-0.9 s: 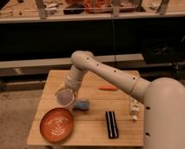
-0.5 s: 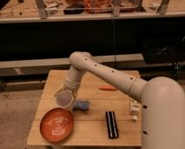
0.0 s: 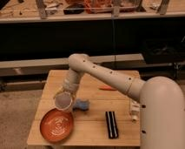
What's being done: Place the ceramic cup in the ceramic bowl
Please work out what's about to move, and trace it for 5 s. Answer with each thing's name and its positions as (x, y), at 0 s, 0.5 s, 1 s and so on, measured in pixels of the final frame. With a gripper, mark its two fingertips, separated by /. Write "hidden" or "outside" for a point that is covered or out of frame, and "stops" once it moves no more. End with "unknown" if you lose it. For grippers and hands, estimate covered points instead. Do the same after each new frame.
white ceramic cup: (64, 102) (63, 104) (62, 105) (61, 105) (60, 106) (60, 107) (60, 108) stops
robot's right gripper: (63, 105)/(61, 104) (62, 106)/(60, 106) (61, 107)/(59, 107) (60, 108)/(58, 108) (59, 109)/(58, 108) (59, 109)/(57, 109) (58, 110)/(57, 109) (58, 110)/(56, 110) (59, 111)/(55, 110) (59, 111)/(54, 110) (63, 112)/(50, 109)

